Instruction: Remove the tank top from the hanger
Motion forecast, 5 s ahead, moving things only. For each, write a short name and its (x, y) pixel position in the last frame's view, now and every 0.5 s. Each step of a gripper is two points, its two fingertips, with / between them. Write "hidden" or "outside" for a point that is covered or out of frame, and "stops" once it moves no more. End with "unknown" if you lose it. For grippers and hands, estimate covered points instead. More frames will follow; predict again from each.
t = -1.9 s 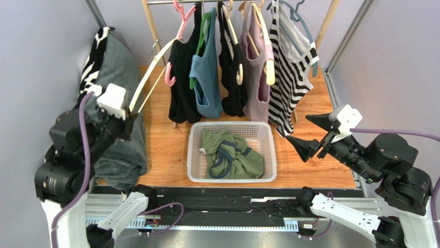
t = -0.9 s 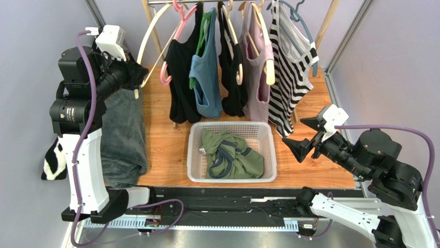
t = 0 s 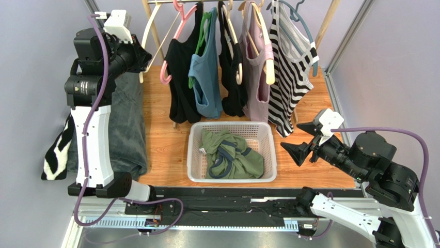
cream hanger: (154, 36) (157, 38) (159, 40) (160, 40) (163, 41) (164, 41) (166, 41) (166, 41) (167, 41) (168, 41) (167, 38)
robot's left gripper: (147, 55)/(149, 55) (149, 57)/(151, 57) (150, 62)/(152, 63) (135, 58)/(155, 62) (132, 49)/(152, 61) (166, 45)/(184, 55) (165, 38)/(183, 48) (167, 38)/(185, 46) (174, 44)/(187, 50) (179, 51)/(181, 52) (175, 47)/(176, 48)
robot's right gripper: (280, 143)/(296, 125) (280, 144)/(295, 127) (280, 145)/(294, 127) (278, 146)/(295, 125) (261, 137)/(281, 122) (266, 136)/(284, 123) (260, 130)/(279, 120) (267, 132)/(285, 122) (268, 133)/(286, 123) (270, 133)/(287, 125) (273, 134)/(288, 126)

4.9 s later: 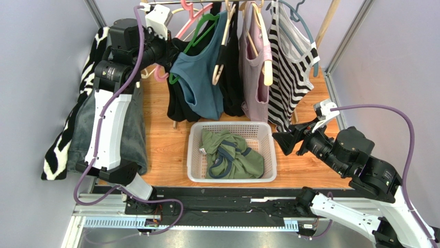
pink hanger: (182, 38) (196, 41) (189, 42) (183, 42) (167, 36) (143, 23) (138, 12) (164, 8) (191, 4) (196, 3) (201, 21)
black tank top: (188, 73) (199, 74) (196, 72) (192, 70) (184, 66) (170, 61) (172, 64) (197, 71) (222, 78) (230, 73) (226, 83)
blue tank top: (202, 73) (214, 76) (216, 76) (218, 77) (220, 77) (221, 78) (221, 78) hidden hidden hidden hidden
green hanger: (196, 43) (216, 45) (218, 45) (220, 45) (222, 45) (224, 45) (225, 45) hidden hidden hidden hidden
robot's left gripper: (176, 49)/(176, 49) (192, 57)/(192, 57) (200, 52)/(201, 53) (173, 47)/(174, 47) (160, 81)/(161, 81) (143, 60)/(144, 60) (100, 50)/(101, 51) (90, 34)/(91, 36) (148, 18)/(149, 19) (163, 9)/(164, 11) (143, 44)/(144, 45)
robot's right gripper: (272, 134)/(288, 126) (274, 133)/(289, 126) (279, 135)/(294, 129) (280, 135)/(295, 129) (285, 136)/(299, 130) (287, 137)/(302, 131) (288, 137)/(302, 131) (258, 148)/(272, 133) (247, 145)/(250, 139) (260, 109)/(260, 109) (263, 124)/(263, 124)

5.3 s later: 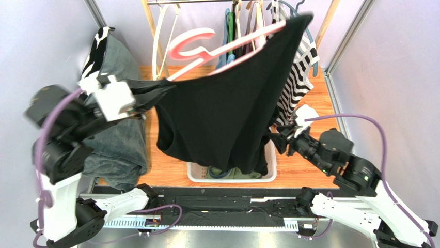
pink hanger: (221, 60) (230, 85) (228, 101) (225, 105) (226, 106) (229, 107) (231, 108) (237, 111) (239, 116) (235, 128) (239, 134)
black tank top: (223, 113) (226, 130) (223, 138) (221, 139) (222, 139) (225, 139) (224, 142) (221, 147) (219, 151) stops
robot's left gripper: (174, 81)/(175, 82) (186, 103)/(186, 104) (185, 117)/(185, 118) (183, 120)/(183, 121) (182, 120)/(182, 121) (181, 121)/(181, 122) (180, 120)/(180, 121) (191, 109)/(191, 110) (197, 125)/(197, 126) stops
robot's right gripper: (268, 134)/(276, 128) (286, 124)/(303, 113) (267, 112)/(283, 103) (272, 105)/(272, 105) (290, 101)/(290, 101) (301, 96)/(301, 96) (289, 108)/(289, 108) (271, 130)/(286, 116) (274, 125)/(287, 105) (258, 137)/(263, 123) (262, 136)/(262, 136)

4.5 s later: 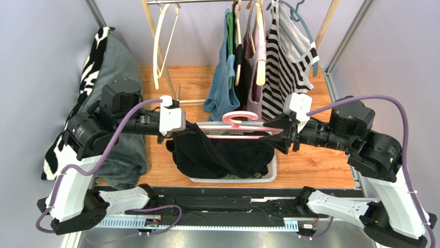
pink hanger: (235, 129) (239, 135) (250, 128) (261, 121) (260, 121) (260, 122) (287, 129) (313, 131) (310, 120) (287, 128) (248, 155)
black tank top: (220, 154) (219, 154) (223, 148) (228, 143) (228, 143) (228, 143) (225, 136) (224, 135) (228, 149) stops
robot's left gripper: (196, 130)/(196, 131) (198, 128)/(198, 129) (199, 84)/(205, 114) (196, 103)/(199, 115) (204, 97)/(210, 117) (210, 104)/(210, 104) (198, 80)/(198, 80) (202, 68)/(202, 68) (221, 112)/(225, 136) (202, 106)/(207, 135) (195, 119)/(194, 150)
robot's right gripper: (259, 137)/(262, 124) (263, 136)/(263, 135) (283, 136)/(283, 136) (287, 135)/(288, 135) (286, 136)/(286, 135) (284, 136)/(285, 136) (298, 147)/(299, 147) (342, 161)/(343, 160) (327, 145)/(327, 145) (312, 148)/(312, 147) (270, 163)/(270, 162)

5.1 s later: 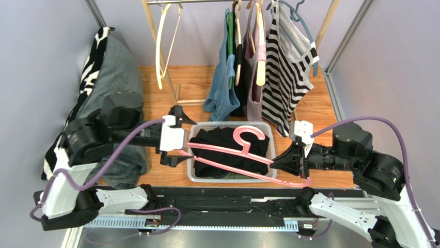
pink hanger: (242, 159) (241, 158) (228, 147) (199, 125) (171, 102) (175, 74) (179, 50) (180, 42) (181, 39) (184, 37) (185, 36)
robot's left gripper: (197, 125)/(194, 156) (201, 141)/(197, 161) (202, 149)/(202, 149) (175, 140)/(175, 140) (134, 143)/(134, 143) (159, 103)/(159, 103) (164, 70)/(164, 70) (169, 60)/(169, 60) (170, 55)/(170, 55) (173, 54)/(173, 54) (175, 51)/(175, 51)
robot's right gripper: (270, 164)/(270, 163) (270, 162)/(270, 161) (270, 159)/(271, 159) (305, 130)/(321, 115) (323, 116)/(341, 107) (307, 114)/(323, 106) (300, 114)/(315, 105) (292, 117)/(306, 108) (287, 121)/(300, 112) (289, 122)/(301, 113) (288, 124)/(299, 116)

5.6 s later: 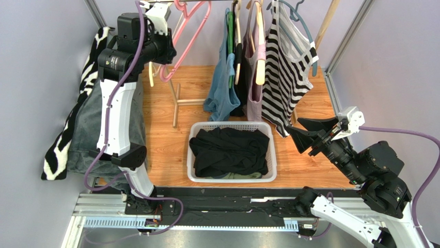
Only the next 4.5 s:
robot's left gripper: (171, 51)/(174, 52) (150, 54)/(173, 63) (144, 79)/(167, 91) (145, 84)/(167, 96) (145, 85)/(167, 98) (144, 86)/(166, 98) (145, 88)/(167, 100) stops
robot's right gripper: (285, 126)/(296, 119) (256, 89)/(272, 80) (203, 60)/(226, 50) (214, 59)/(238, 51) (212, 59)/(235, 50) (208, 64)/(231, 56) (214, 65)/(236, 57) (219, 60)/(242, 53) (225, 59)/(247, 53) (240, 57)/(263, 54)

